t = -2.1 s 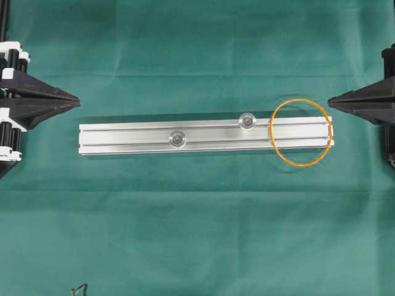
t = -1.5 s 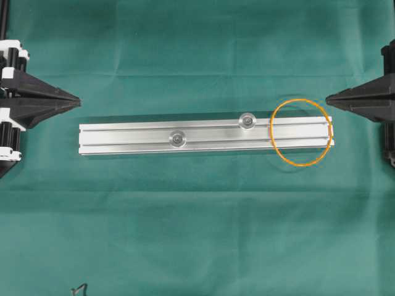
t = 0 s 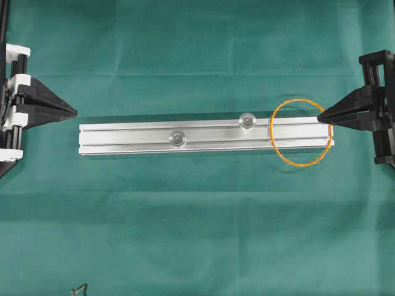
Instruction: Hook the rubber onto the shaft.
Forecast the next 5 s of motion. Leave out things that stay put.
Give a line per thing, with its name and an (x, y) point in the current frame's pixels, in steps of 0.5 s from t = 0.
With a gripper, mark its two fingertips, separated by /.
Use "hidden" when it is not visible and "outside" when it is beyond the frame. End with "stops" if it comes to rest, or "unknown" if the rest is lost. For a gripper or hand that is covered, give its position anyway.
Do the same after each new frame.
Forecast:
robot's right gripper: (322, 122)/(322, 121) (342, 126)/(342, 125) (360, 124)/(360, 123) (360, 128)/(360, 115) (361, 144)/(358, 98) (361, 144)/(358, 99) (338, 144)/(336, 99) (313, 144)/(310, 99) (311, 144)/(309, 100) (312, 146)/(309, 101) (312, 154)/(310, 110)

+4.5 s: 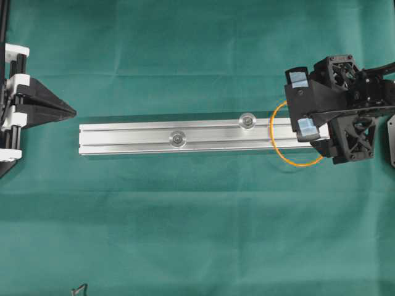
orange rubber ring: (301, 133) (301, 133) (301, 133) (301, 133) (301, 133) (301, 133) (301, 133) (301, 134) (303, 133) (306, 130) (308, 126)
robot's right gripper: (311, 146)/(309, 101) (312, 154)/(310, 110) (307, 170)/(307, 128) (300, 185)/(299, 146) (302, 189)/(303, 151) (301, 189)/(302, 151) (300, 182)/(300, 159) (302, 171)/(302, 169) (304, 170)/(304, 167) (312, 158)/(312, 155) (317, 148)/(317, 145)

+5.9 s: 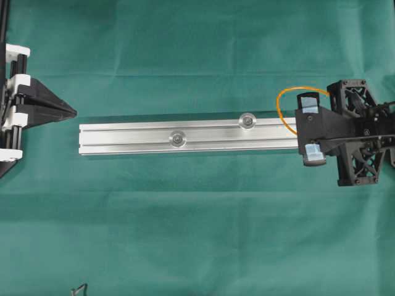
orange rubber ring: (310, 117) (302, 117) (281, 119) (262, 119) (256, 118) (254, 120) (252, 122) (250, 125) (249, 131) (250, 138) (251, 145)
robot's right gripper: (320, 141)/(320, 138) (313, 141)/(313, 138) (290, 143)/(290, 139) (266, 143)/(266, 140) (264, 142)/(264, 139) (259, 145)/(259, 142) (259, 145)/(259, 142) (256, 148)/(257, 145) (255, 156)/(255, 152) (255, 165)/(255, 162) (256, 173)/(256, 170)

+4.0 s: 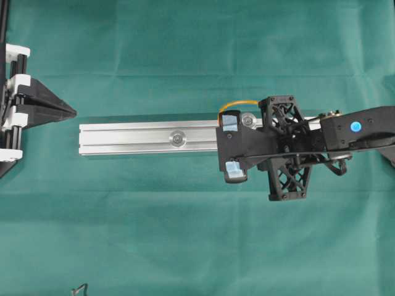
orange rubber ring: (249, 131) (250, 138) (251, 145) (252, 151) (253, 153) (250, 153) (243, 151) (235, 148) (228, 145) (225, 142) (223, 141)
robot's right gripper: (255, 156)/(255, 153) (255, 165)/(255, 162) (256, 174)/(256, 170) (259, 183)/(258, 179) (260, 187)/(260, 183) (254, 189)/(254, 186) (239, 195)/(240, 191) (223, 192)/(224, 189) (209, 184)/(210, 182) (199, 178)/(201, 176) (193, 176)/(195, 174)

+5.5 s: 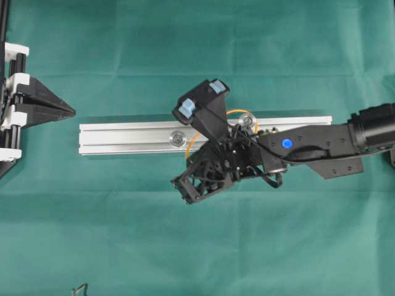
orange rubber ring: (221, 138) (216, 133) (212, 130) (210, 129) (209, 128) (208, 127) (207, 126) (207, 126) (207, 127) (208, 129) (209, 130)
robot's right gripper: (188, 171)/(191, 170) (179, 157)/(181, 156) (170, 150)/(172, 148) (167, 146)/(169, 145) (163, 146)/(166, 144) (162, 143)/(164, 142) (160, 144)/(162, 143) (159, 144)/(162, 143) (160, 148)/(163, 148) (162, 151)/(165, 151) (165, 155)/(168, 154)

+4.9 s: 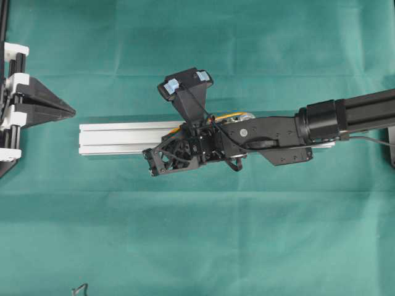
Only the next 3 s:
robot's right gripper: (164, 154)/(167, 153) (173, 160)/(176, 159) (187, 159)/(190, 158) (199, 156)/(201, 156) (201, 153)/(204, 153) (195, 155)/(208, 150) (187, 157)/(215, 146)

